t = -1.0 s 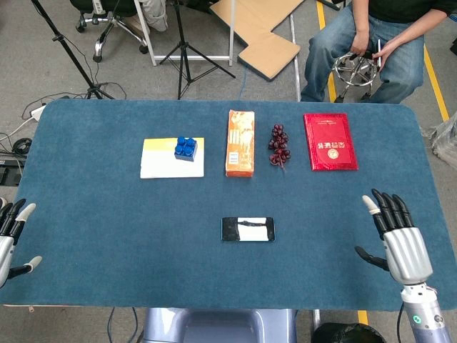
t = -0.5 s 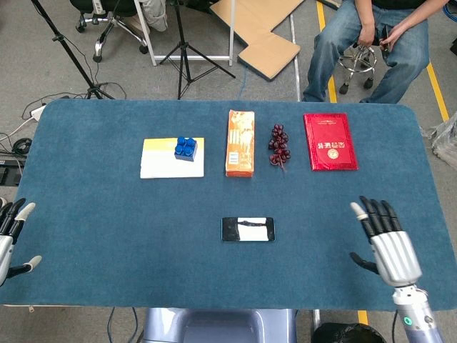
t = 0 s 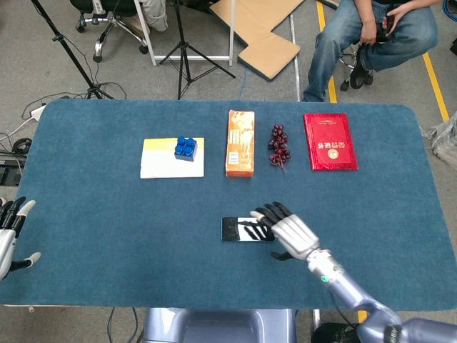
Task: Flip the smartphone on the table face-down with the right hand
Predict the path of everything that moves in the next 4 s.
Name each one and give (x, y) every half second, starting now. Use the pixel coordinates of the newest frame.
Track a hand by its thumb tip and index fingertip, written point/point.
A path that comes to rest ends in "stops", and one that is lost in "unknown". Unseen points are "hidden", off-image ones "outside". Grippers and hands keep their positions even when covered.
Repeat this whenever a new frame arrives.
light blue smartphone: (248, 229) (248, 229) (247, 228) (247, 227) (244, 228) (242, 227) (243, 215) stops
dark phone with silver edge: (390, 21) (381, 33) stops
right robot hand: (272, 254)/(251, 213) (249, 243)/(228, 212) (247, 242)/(225, 216) (245, 241)/(224, 217) (241, 240)/(224, 223) (244, 237)/(229, 221) (254, 222)/(241, 196) (254, 211)/(238, 176) (264, 219)/(250, 172)
human hand on the right: (387, 14)/(389, 33) (376, 36)/(381, 49) stops

